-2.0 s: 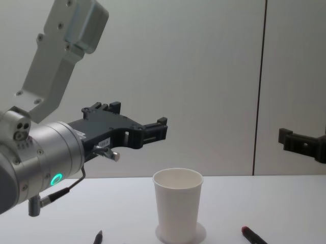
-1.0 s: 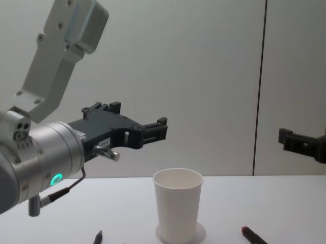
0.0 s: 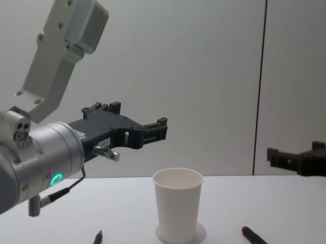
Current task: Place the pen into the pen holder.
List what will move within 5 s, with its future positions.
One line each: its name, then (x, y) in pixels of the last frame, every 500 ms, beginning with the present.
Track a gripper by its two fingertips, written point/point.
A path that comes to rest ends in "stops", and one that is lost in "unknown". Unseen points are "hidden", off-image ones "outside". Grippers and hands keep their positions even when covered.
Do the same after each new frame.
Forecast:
black marker with red ends: (254, 237) (254, 237) (254, 237) (254, 237) (254, 237) (254, 237) (254, 237) (260, 224) (266, 189) (256, 155) (239, 141)
right gripper: (271, 152)/(316, 146) (258, 179)/(302, 171) (252, 207)/(296, 199) (249, 228)/(292, 220) (247, 243)/(287, 234) (249, 243)/(276, 243) (257, 243)/(270, 242) (255, 224)/(266, 219) (253, 179)/(264, 174) (244, 146)/(256, 140) (228, 131)/(240, 126)

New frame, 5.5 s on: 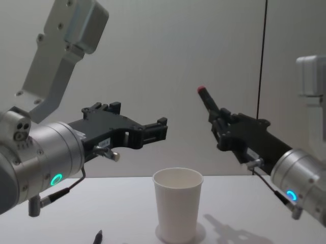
black marker with red ends: (223, 126) (203, 127) (185, 130) (173, 135) (174, 146) (184, 182) (190, 192) stops
right gripper: (213, 117)/(224, 112) (194, 118)/(204, 113) (176, 120)/(186, 115) (164, 125)/(175, 121) (161, 129)/(175, 123) (154, 135)/(182, 122) (152, 133)/(191, 118) (165, 119)/(201, 110) (186, 113)/(224, 108) (214, 112)/(254, 109) (246, 115)/(288, 114)

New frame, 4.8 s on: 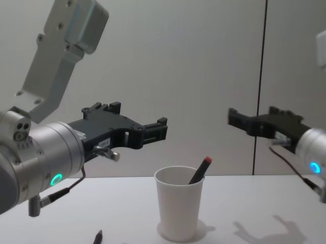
left gripper: (116, 105)/(163, 121) (116, 105)/(163, 121) (116, 105)/(163, 121) (109, 118)/(155, 131) (96, 142)/(142, 152) (83, 177)/(128, 184) (75, 208)/(120, 215) (70, 227)/(116, 233) outside outside outside
right gripper: (231, 112)/(273, 110) (265, 121)/(308, 121) (286, 129)/(324, 130) (293, 132)/(325, 134) (296, 133)/(325, 135) stops

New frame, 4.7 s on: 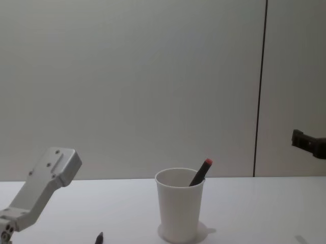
black pen with silver tip: (99, 240) (99, 240) (115, 240) (116, 238) (98, 205) (91, 154) (113, 122) (141, 97) (167, 76) (187, 75) (191, 76)
left gripper: outside outside outside outside (81, 200)/(94, 204) (79, 157)/(91, 161) (98, 127)/(110, 132) (123, 104)/(134, 110) (147, 86)/(158, 92) (163, 87)/(173, 94) (168, 89)/(177, 96)
right gripper: (296, 134)/(325, 136) (296, 134)/(325, 136) (296, 134)/(325, 136) (296, 134)/(325, 136) (296, 134)/(325, 136) (296, 134)/(325, 136) (295, 133)/(325, 135) (293, 133)/(325, 134) (288, 129)/(324, 131) (269, 114)/(310, 115) (254, 92)/(291, 97)

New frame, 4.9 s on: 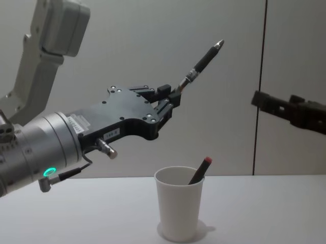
black pen with silver tip: (191, 76) (192, 77) (193, 78) (193, 78) (193, 78) (193, 78) (193, 77) (193, 75) (194, 73) (198, 78) (201, 91)
left gripper: (168, 88)/(177, 96) (169, 89)/(178, 96) (170, 89)/(179, 97) (170, 89)/(179, 97) (170, 89)/(179, 97) (170, 89)/(179, 97) (170, 89)/(179, 96) (166, 86)/(186, 101) (160, 83)/(193, 106) (157, 81)/(196, 109) (157, 81)/(196, 109)
right gripper: (256, 97)/(294, 100) (247, 71)/(276, 85) (232, 57)/(255, 81) (210, 55)/(232, 82) (192, 53)/(213, 81) (187, 53)/(201, 72) (191, 54)/(197, 64) (194, 51)/(199, 60) (196, 49)/(201, 58) (199, 55)/(204, 62) (200, 69)/(207, 73)

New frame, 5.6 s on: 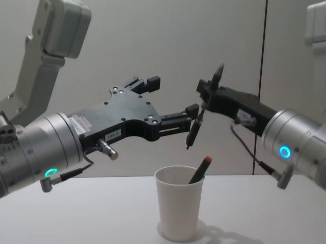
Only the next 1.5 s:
black pen with silver tip: (205, 106) (197, 117) (197, 173) (191, 191)
right gripper: (201, 86)/(210, 86) (193, 98)/(202, 96) (183, 104)/(204, 102) (175, 107)/(212, 104)

